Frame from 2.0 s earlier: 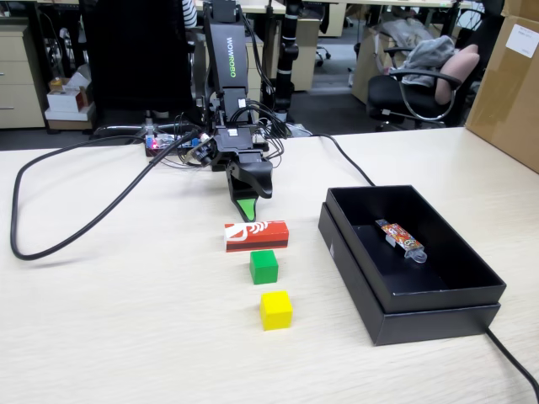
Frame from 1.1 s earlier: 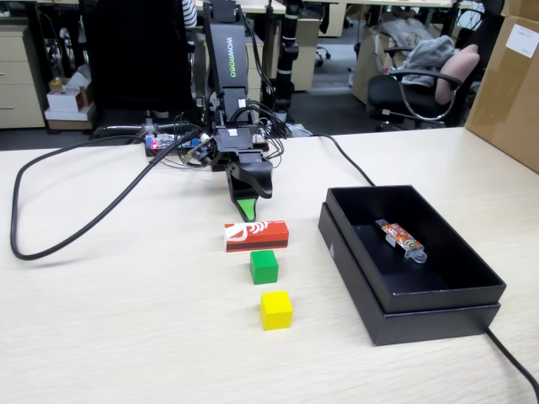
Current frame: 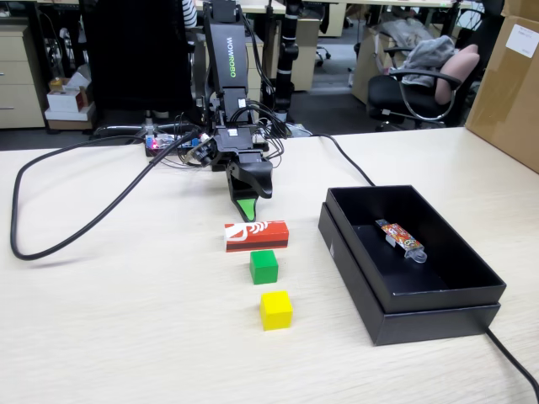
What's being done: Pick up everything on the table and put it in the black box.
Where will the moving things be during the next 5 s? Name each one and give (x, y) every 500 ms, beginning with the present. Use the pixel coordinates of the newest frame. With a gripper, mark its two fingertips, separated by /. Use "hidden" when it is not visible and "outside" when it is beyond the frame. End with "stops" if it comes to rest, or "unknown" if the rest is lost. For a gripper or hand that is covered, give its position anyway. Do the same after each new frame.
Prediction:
red and white carton: (256, 236) (256, 236) (256, 236) (256, 236) (256, 236) (256, 236) (256, 236) (256, 234) (276, 199) (350, 153) (377, 190)
black robot gripper: (251, 221)/(268, 196) (250, 221)/(267, 199) (247, 213)/(263, 205) (247, 185)/(259, 194) (252, 206)/(258, 216) (255, 223)/(259, 238) (257, 234)/(261, 253) (256, 236)/(258, 250) (273, 203)/(278, 212) (338, 155)/(353, 163) (370, 189)/(386, 202)

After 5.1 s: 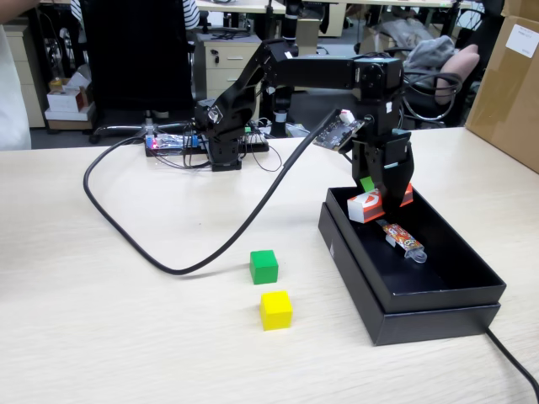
red and white carton: (380, 202) (371, 227) stops
green cube: (264, 267) (264, 267) (264, 267) (264, 267) (264, 267) (263, 265) (262, 263) (261, 247) (344, 167) (368, 196) (368, 205)
black robot gripper: (374, 200)/(390, 214) (363, 214)/(397, 226) (370, 184)/(406, 189) (312, 219)/(331, 231) (253, 254)/(256, 274) (257, 260)/(260, 277) (261, 266)/(264, 281) (260, 252)/(263, 264) (339, 171)/(358, 178) (361, 195)/(377, 208) (361, 204)/(376, 216)

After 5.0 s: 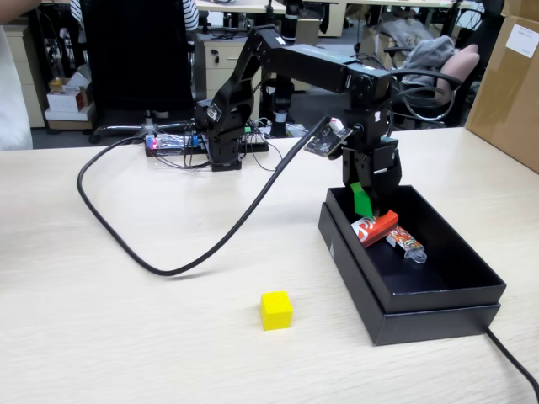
yellow cube: (276, 311) (276, 311) (276, 311) (276, 311) (276, 309) (275, 307) (288, 283) (322, 223) (356, 163) (368, 177) (380, 191)
black robot gripper: (361, 204)/(376, 216) (358, 189)/(393, 191) (303, 199)/(318, 203) (276, 257)/(286, 273) (275, 275)/(283, 292) (274, 294)/(279, 312) (286, 282)/(293, 298) (318, 224)/(332, 236) (350, 166)/(371, 174) (362, 179)/(382, 188) (373, 192)/(394, 202)

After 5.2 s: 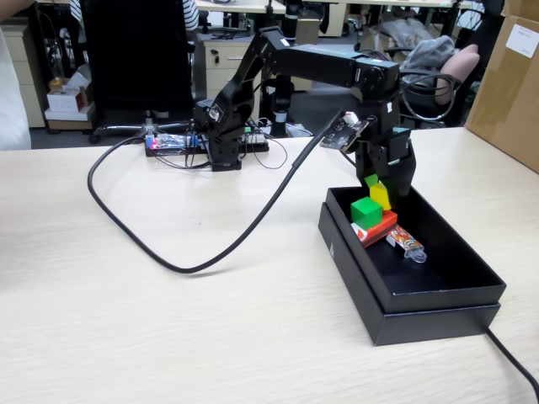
yellow cube: (385, 196) (387, 211) stops
black robot gripper: (377, 197)/(398, 208) (382, 189)/(419, 192) (325, 207)/(350, 214) (278, 233)/(296, 241) (261, 229)/(279, 232) (251, 222)/(268, 215) (242, 221)/(258, 204) (245, 221)/(260, 199) stops

